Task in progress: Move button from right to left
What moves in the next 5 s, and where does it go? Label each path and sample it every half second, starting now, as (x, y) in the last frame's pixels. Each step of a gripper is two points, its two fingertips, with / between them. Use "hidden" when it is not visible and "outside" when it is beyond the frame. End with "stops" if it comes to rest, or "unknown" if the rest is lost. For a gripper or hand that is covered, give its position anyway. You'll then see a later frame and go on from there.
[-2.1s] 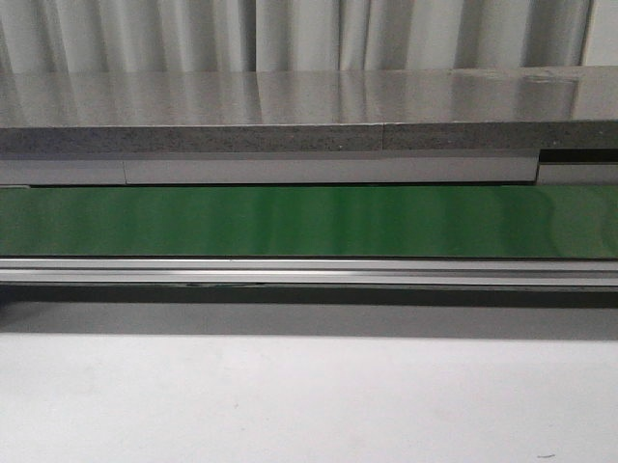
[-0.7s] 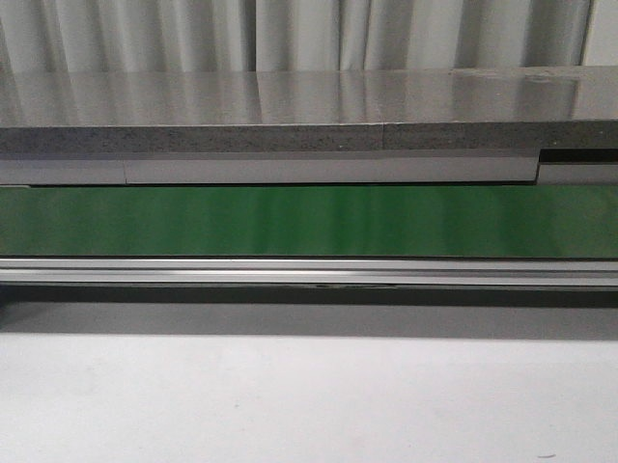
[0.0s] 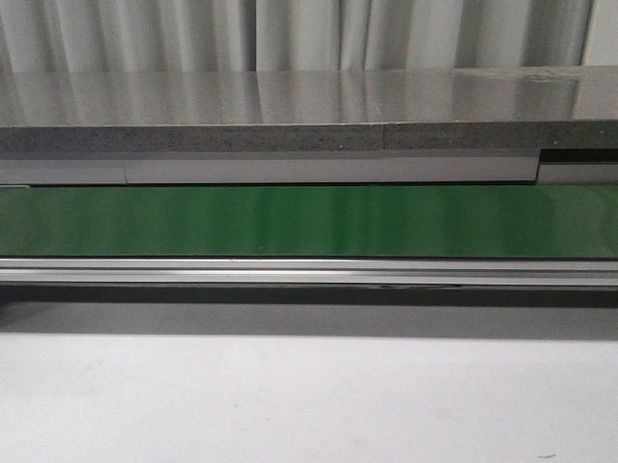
yellow-capped black push button: hidden hidden hidden hidden hidden hidden hidden hidden (616, 196) (615, 202) (590, 207)

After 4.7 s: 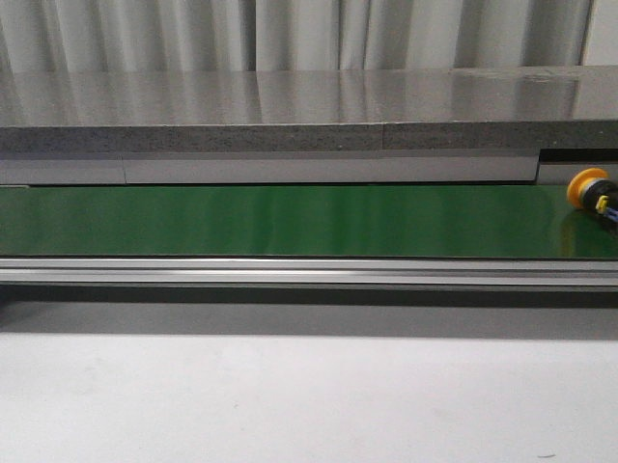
yellow-capped black push button: (613, 205) (575, 207) (527, 207) (481, 206) (436, 206) (390, 206) (347, 206) (305, 206) (260, 206) (217, 205) (189, 205)
black gripper: outside outside outside outside outside outside outside outside outside (134, 202)/(239, 181) (149, 222)/(218, 210)

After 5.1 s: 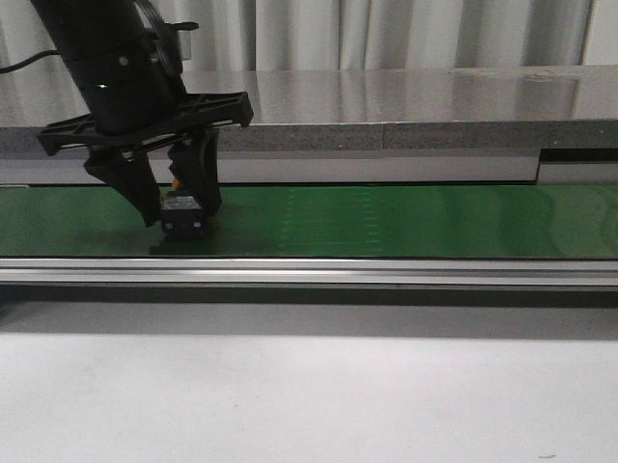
yellow-capped black push button: (183, 205) (171, 171) hidden hidden hidden hidden hidden hidden hidden hidden hidden
black gripper: (152, 224)/(212, 213) (137, 187)/(197, 176) outside outside outside outside outside outside outside outside outside

